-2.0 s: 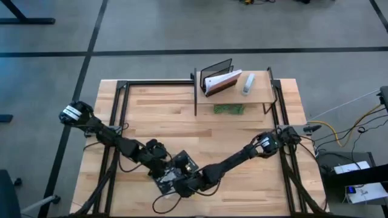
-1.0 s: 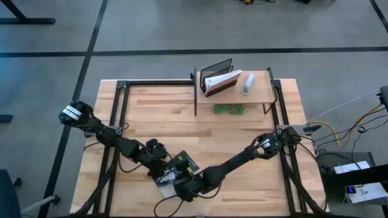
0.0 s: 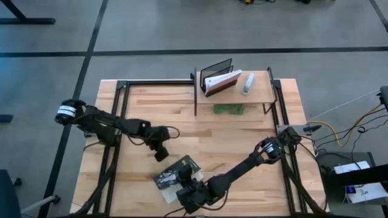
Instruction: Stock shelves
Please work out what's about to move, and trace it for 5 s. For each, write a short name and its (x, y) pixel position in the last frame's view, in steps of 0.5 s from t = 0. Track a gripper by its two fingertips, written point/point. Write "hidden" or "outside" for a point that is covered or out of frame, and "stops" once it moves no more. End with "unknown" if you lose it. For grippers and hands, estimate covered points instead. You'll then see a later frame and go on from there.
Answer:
black paperback book: (178, 178) (178, 177) (179, 173) (182, 175) (182, 173) (183, 173) (185, 173) (185, 170) (186, 169) (183, 160) (181, 155)
left gripper: (162, 159)/(160, 160) (165, 161)/(162, 162) (167, 165)/(164, 165) (174, 165)/(172, 167) (182, 165)/(178, 169) (182, 164)/(178, 168) (181, 162)/(178, 167) (184, 156)/(180, 162) (181, 156)/(178, 161) (180, 138)/(178, 143) (176, 139)/(174, 142)
right gripper: (180, 177)/(182, 181) (181, 176)/(182, 180) (181, 174)/(182, 178) (183, 176)/(185, 180) (184, 176)/(186, 180) (185, 177)/(187, 180) (186, 177)/(187, 180) (186, 176)/(188, 180) (186, 177)/(188, 180) (184, 168)/(185, 171) (180, 162)/(182, 165)

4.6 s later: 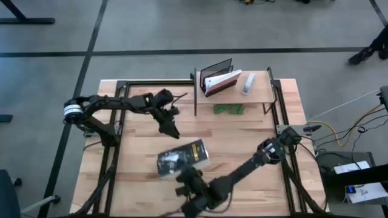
black paperback book: (183, 159) (181, 153) (180, 150) (181, 150) (179, 152) (181, 150) (180, 155) (179, 160) (178, 163) stops
left gripper: (180, 135)/(178, 139) (175, 141)/(173, 143) (172, 145)/(169, 146) (172, 145)/(170, 147) (173, 145)/(170, 148) (176, 146)/(173, 148) (173, 149)/(170, 150) (170, 153)/(168, 153) (169, 154)/(167, 155) stops
right gripper: (183, 166)/(184, 169) (180, 160)/(181, 163) (177, 157)/(179, 160) (179, 158)/(180, 161) (179, 159)/(180, 163) (180, 159)/(182, 162) (180, 162)/(181, 165) (179, 166)/(180, 169) (177, 168)/(178, 171) stops

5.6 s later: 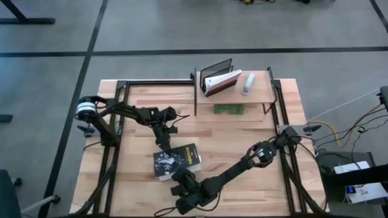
black paperback book: (177, 162) (176, 162) (174, 162) (173, 162) (179, 159) (184, 151) (195, 130) (210, 101) (220, 84) (222, 79) (221, 79)
left gripper: (171, 156)/(169, 158) (171, 156)/(169, 158) (171, 157)/(169, 159) (171, 158)/(169, 159) (172, 156)/(171, 157) (176, 148)/(174, 150) (186, 129)/(184, 129) (200, 103)/(199, 101) (210, 89)/(209, 86) stops
right gripper: (176, 169)/(178, 172) (176, 169)/(177, 172) (175, 169)/(176, 172) (174, 170)/(175, 173) (174, 167)/(176, 173) (184, 161)/(185, 171) (198, 160)/(199, 170) (210, 162)/(211, 169) (215, 159)/(218, 166) (217, 155)/(225, 160) (224, 145)/(236, 150)

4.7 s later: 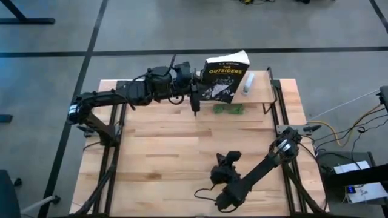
black paperback book: (222, 78) (221, 80) (193, 96) (181, 113) (174, 126) (173, 129) (174, 128) (176, 124) (177, 122) (180, 122) (185, 120)
left gripper: (212, 86)/(212, 83) (210, 90)/(209, 87) (187, 105)/(187, 102) (177, 119)/(177, 116) (172, 129)/(172, 126) (171, 131)/(172, 129) (172, 130)/(173, 128) (174, 128)/(174, 125) (176, 126)/(176, 122) (177, 129)/(177, 121) (179, 131)/(180, 119)
right gripper: (218, 153)/(229, 157) (229, 139)/(241, 145) (233, 127)/(235, 125) (218, 127)/(224, 119) (204, 130)/(206, 114) (196, 136)/(195, 116) (191, 140)/(192, 121) (186, 134)/(187, 121) (181, 128)/(182, 121) (184, 126)/(185, 122) (190, 123)/(190, 120)

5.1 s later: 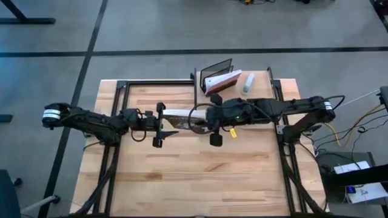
black paperback book: (186, 119) (189, 121) (191, 119) (190, 119) (190, 117) (193, 117) (200, 107) (206, 92) (213, 80) (221, 73) (225, 71)
left gripper: (179, 132)/(180, 119) (183, 127)/(183, 121) (190, 123)/(190, 120) (189, 123)/(189, 120) (189, 122)/(189, 119) (189, 124)/(189, 116) (179, 126)/(179, 117) (176, 128)/(176, 122) (177, 128)/(177, 122) (178, 127)/(178, 121) (182, 122)/(182, 117)
right gripper: (191, 123)/(191, 120) (194, 124)/(194, 121) (196, 124)/(196, 119) (198, 127)/(197, 115) (198, 126)/(198, 115) (202, 122)/(202, 117) (210, 110)/(210, 107) (216, 92)/(216, 89) (222, 79)/(221, 76) (230, 72)/(229, 69) (232, 70)/(231, 67)

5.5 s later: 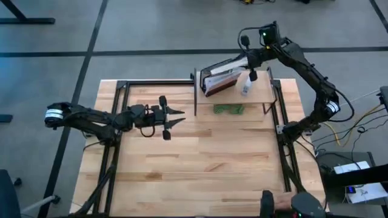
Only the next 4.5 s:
left gripper: (186, 118)/(185, 113) (186, 116)/(185, 111) (186, 113)/(185, 107) (186, 113)/(184, 107) (186, 110)/(184, 104) (199, 87)/(198, 79) (205, 80)/(203, 73) (210, 74)/(207, 67) (213, 70)/(210, 62) (213, 69)/(210, 62)

